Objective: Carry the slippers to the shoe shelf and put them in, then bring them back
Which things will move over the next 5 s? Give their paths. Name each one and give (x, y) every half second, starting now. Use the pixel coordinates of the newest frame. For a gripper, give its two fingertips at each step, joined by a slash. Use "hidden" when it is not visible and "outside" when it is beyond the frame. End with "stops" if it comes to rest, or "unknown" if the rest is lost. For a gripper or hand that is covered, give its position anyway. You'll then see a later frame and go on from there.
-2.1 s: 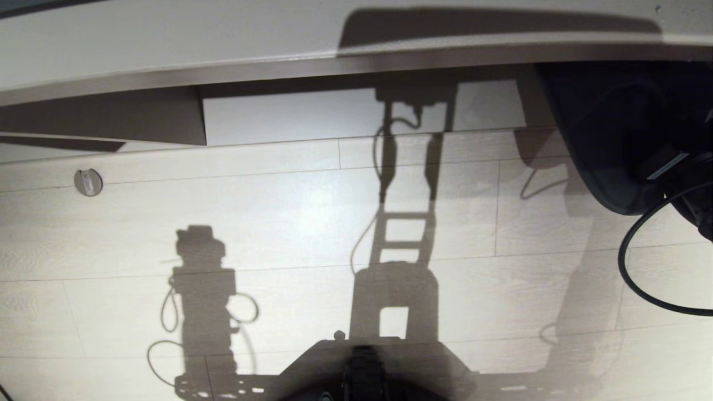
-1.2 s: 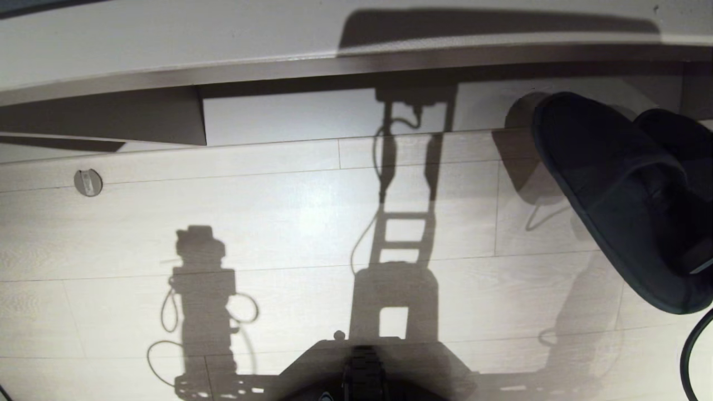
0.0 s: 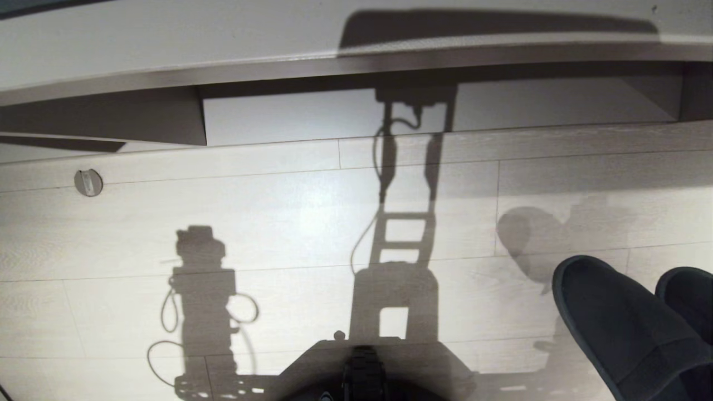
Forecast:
dark gray slipper: (645, 349) (633, 371) stops
dark gray slipper: (704, 317) (700, 356) (699, 363) stops

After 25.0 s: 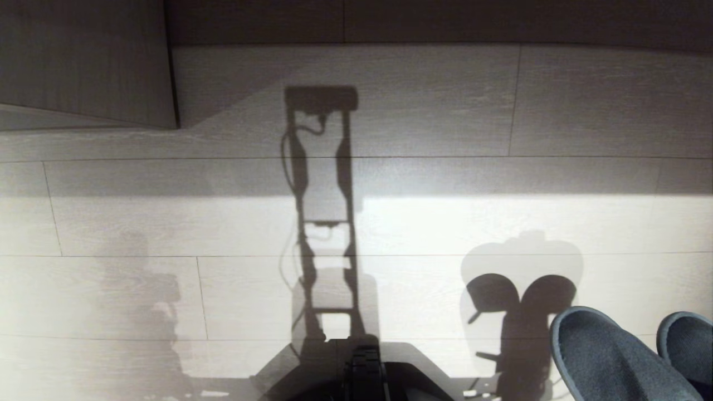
dark gray slipper: (629, 380) (629, 380) (629, 380) (656, 319) (682, 259) (641, 199) (590, 139) (552, 99) (529, 87) (511, 86) (500, 88)
dark gray slipper: (703, 364) (703, 364) (703, 364) hidden hidden hidden (664, 123) (631, 91) (606, 82) (579, 91) (561, 101)
robot's right gripper: outside outside outside outside outside (712, 178)/outside (635, 132)/(637, 132) (598, 90)/(600, 90) (588, 73)/(590, 73) (542, 96)/(543, 95) (528, 107)/(530, 107)

